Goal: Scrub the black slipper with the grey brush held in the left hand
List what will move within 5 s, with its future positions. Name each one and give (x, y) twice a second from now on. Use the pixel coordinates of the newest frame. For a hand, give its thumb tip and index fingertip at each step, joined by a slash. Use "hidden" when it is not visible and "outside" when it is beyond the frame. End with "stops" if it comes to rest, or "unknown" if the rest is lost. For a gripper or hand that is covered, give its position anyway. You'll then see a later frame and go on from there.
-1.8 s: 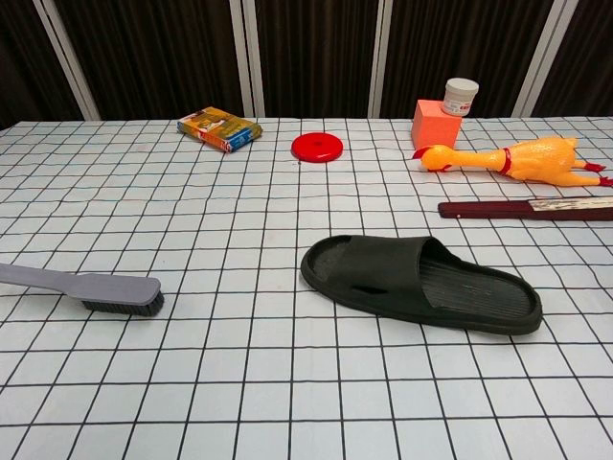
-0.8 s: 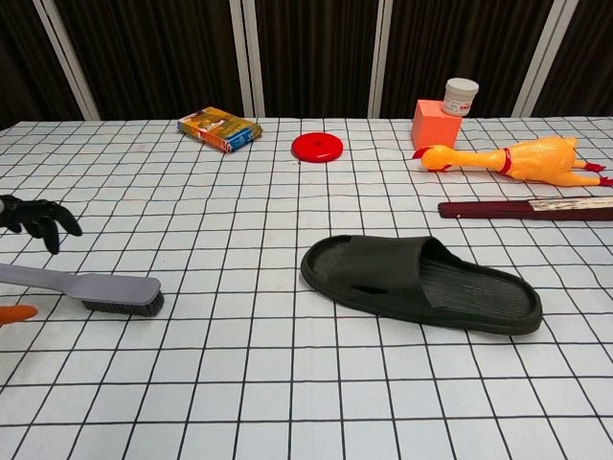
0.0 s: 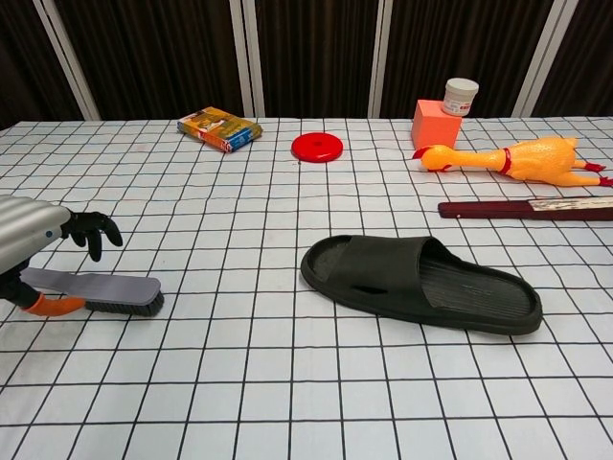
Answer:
grey brush: (77, 287) (76, 289) (75, 297) (73, 297) (76, 282) (102, 267) (159, 257) (223, 233) (273, 236) (289, 248) (305, 254)
left robot hand: (85, 302)/(121, 244) (94, 310)/(129, 258) (103, 316)/(132, 271) (104, 313)/(125, 273) (107, 293)/(119, 251) (133, 272)/(138, 230) (192, 256)/(193, 217) (262, 230)/(261, 192) (319, 238)/(315, 199) (337, 251)/(332, 212) (351, 258)/(346, 219)
right robot hand: outside outside outside outside outside outside outside (570, 318)/(495, 241) (504, 343)/(427, 272) (456, 362)/(384, 300) (440, 361)/(372, 302)

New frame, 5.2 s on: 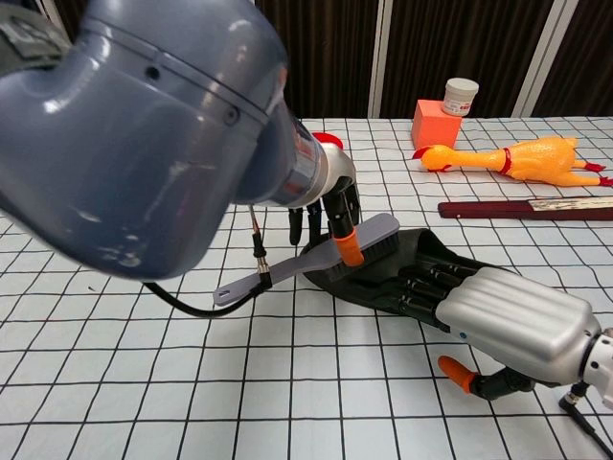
grey brush: (314, 258) (328, 246) (334, 245) (278, 267) (328, 249) (324, 272) (272, 281) (254, 266) (117, 277) (67, 308) (73, 342)
black slipper: (419, 281) (420, 285) (422, 286) (425, 286) (426, 286) (432, 285) (432, 285) (462, 263) stops
left robot hand: (359, 263)/(355, 223) (373, 250)/(367, 211) (381, 249)/(373, 210) (321, 277)/(324, 233) (368, 250)/(362, 208) (358, 271)/(352, 222) (314, 283)/(314, 230) (301, 265)/(300, 206) (171, 289)/(172, 229) (107, 332)/(120, 281) (84, 352)/(128, 309)
right robot hand: (440, 359)/(372, 301) (446, 369)/(375, 310) (449, 372)/(376, 313) (452, 375)/(380, 315) (453, 372)/(381, 313) (464, 373)/(392, 313) (464, 372)/(393, 313) (494, 336)/(426, 279) (611, 220)/(556, 154) outside outside

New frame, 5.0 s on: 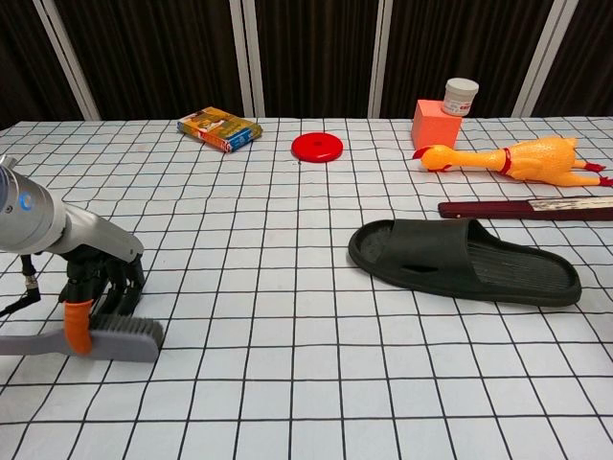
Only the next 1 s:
left robot hand: (84, 352)/(128, 309) (89, 329)/(162, 264) (15, 246)/(83, 188)

